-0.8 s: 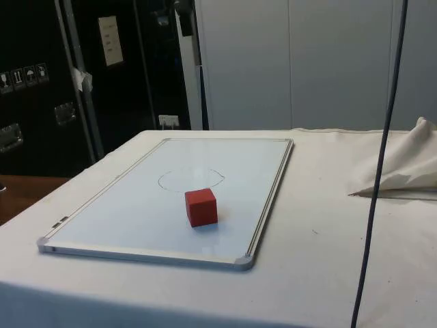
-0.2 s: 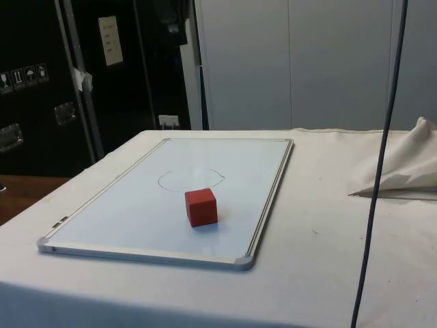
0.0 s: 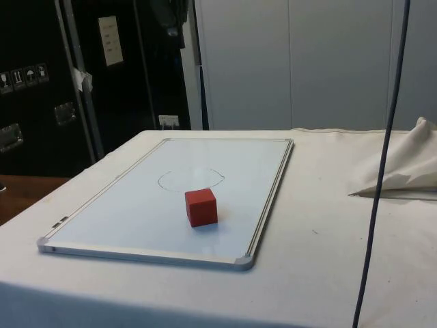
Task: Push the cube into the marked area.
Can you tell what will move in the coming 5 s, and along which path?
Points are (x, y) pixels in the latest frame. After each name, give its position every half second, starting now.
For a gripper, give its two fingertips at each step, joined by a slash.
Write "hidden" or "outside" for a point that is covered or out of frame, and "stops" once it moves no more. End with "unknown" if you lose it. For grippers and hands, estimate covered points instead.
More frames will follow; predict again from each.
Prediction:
red cube: (201, 208) (201, 208) (201, 208) (201, 208) (201, 208) (201, 208) (201, 208) (201, 208) (201, 208) (199, 204) (193, 198)
robot gripper: (178, 49)/(180, 46) (177, 74)/(179, 72) (176, 100)/(178, 98) (183, 134)/(184, 132) (189, 171)/(190, 169) (192, 201)/(193, 198) (195, 216)/(196, 213) (198, 226)/(198, 223) (205, 222)/(206, 220) (209, 213)/(209, 210) (202, 208)/(203, 205)

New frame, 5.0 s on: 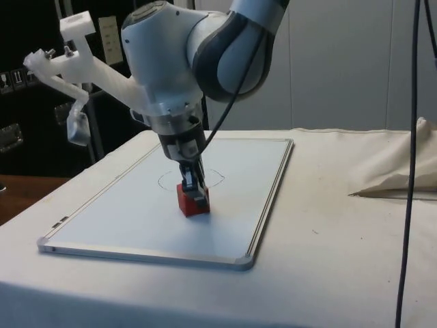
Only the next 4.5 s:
red cube: (193, 198) (190, 192) (194, 185) (194, 179) (194, 174) stops
robot gripper: (202, 208)/(203, 205) (190, 202)/(191, 200) (196, 191)/(197, 189) (196, 183)/(196, 181) (193, 176)/(193, 173) (184, 162)/(185, 160) (176, 151)/(177, 149) (170, 145)/(171, 143) (165, 140)/(166, 138) (160, 134)/(161, 132)

